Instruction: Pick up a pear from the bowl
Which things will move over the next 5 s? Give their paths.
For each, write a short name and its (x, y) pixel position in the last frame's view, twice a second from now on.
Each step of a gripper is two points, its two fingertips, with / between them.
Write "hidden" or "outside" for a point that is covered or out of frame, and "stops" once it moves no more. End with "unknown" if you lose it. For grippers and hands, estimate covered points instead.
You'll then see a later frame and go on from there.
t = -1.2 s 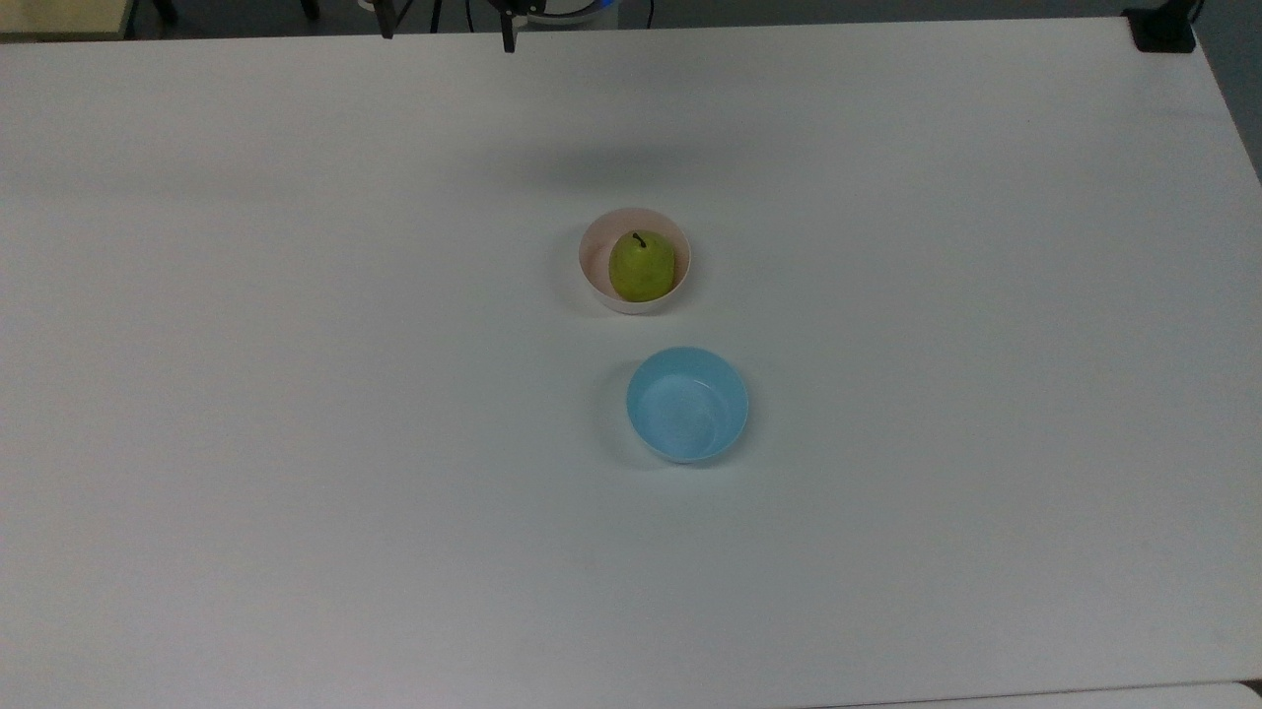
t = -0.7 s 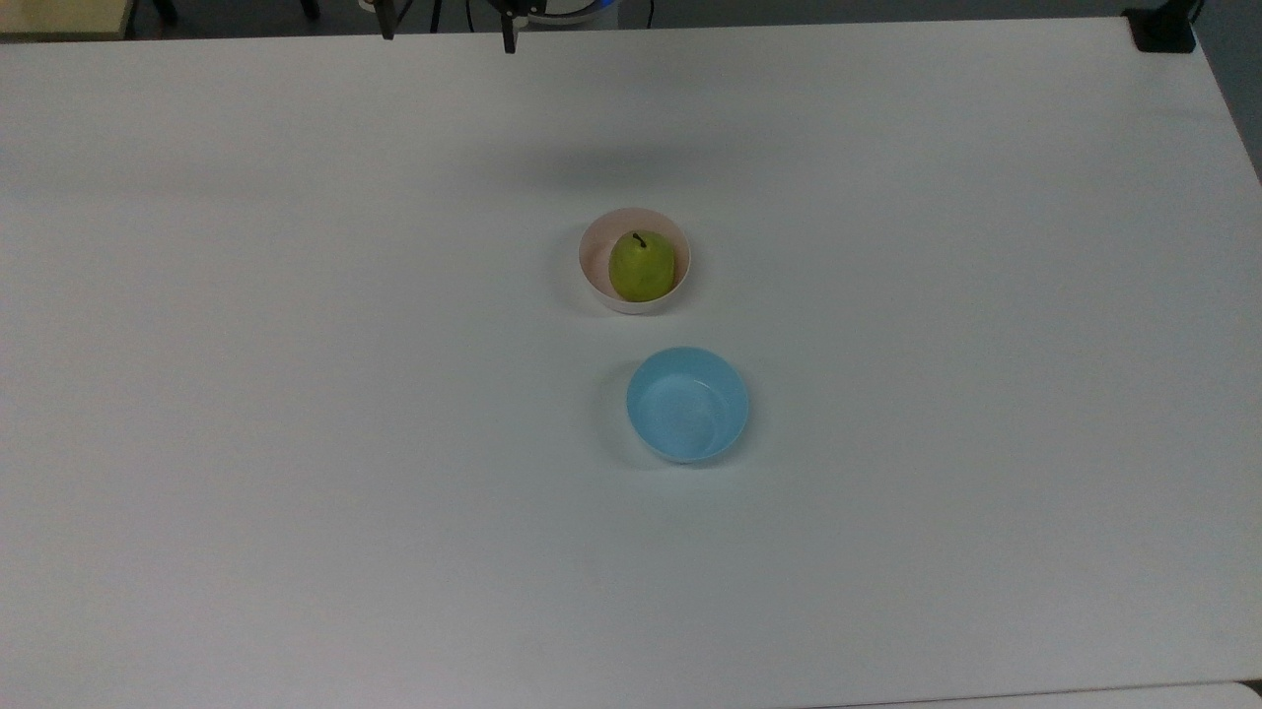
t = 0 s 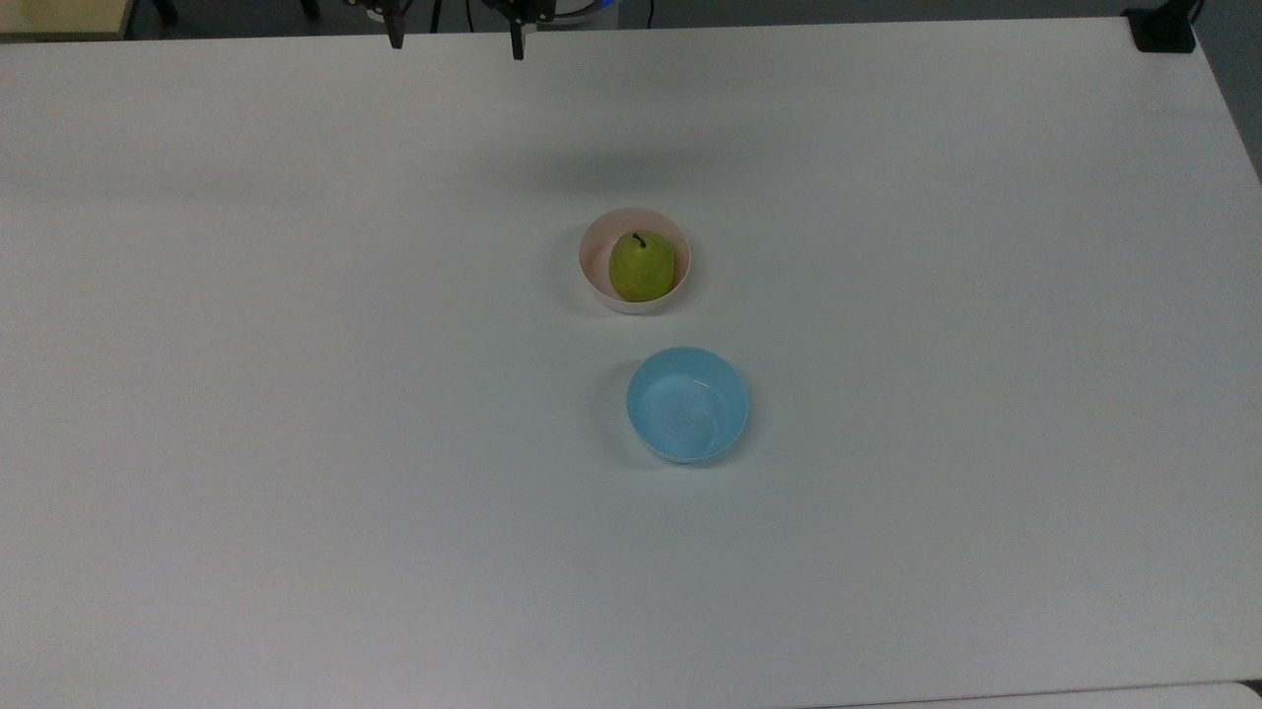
green pear: (643, 266) (643, 266) (643, 266) (643, 266) (643, 266) (643, 266) (643, 266) (645, 266) (649, 266) (586, 226) (471, 221)
black two-finger gripper: (396, 47)/(519, 59) (449, 60)/(569, 64) (500, 81)/(618, 79) (526, 130)/(639, 125) (551, 194)/(656, 186) (594, 234)/(683, 221) (609, 262)/(682, 250) (615, 272)/(682, 260) (619, 272)/(680, 260) (553, 229)/(619, 222) (437, 220)/(507, 220)

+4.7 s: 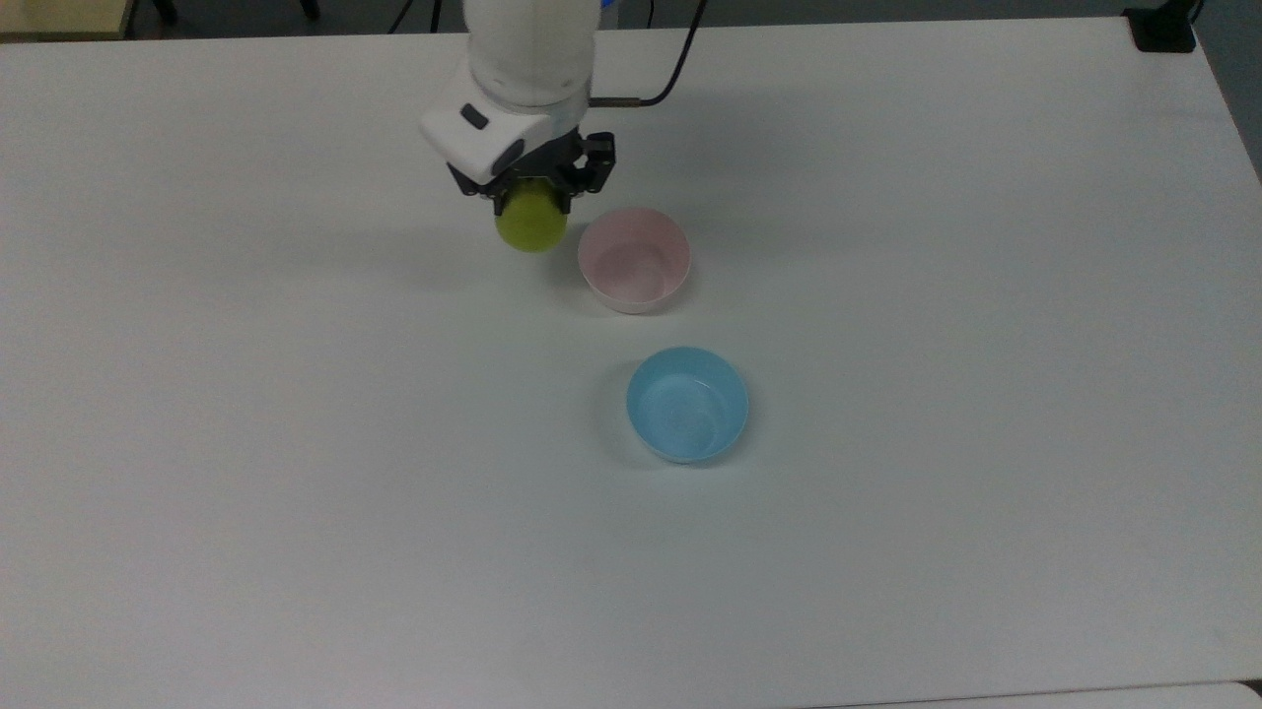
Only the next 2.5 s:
green pear: (530, 215) (417, 227) (390, 272) stops
black two-finger gripper: (497, 215)/(566, 213) (382, 225)/(453, 227) (354, 269)/(422, 273) (333, 250)/(435, 254) (434, 150)/(546, 155) (491, 91)/(607, 96)

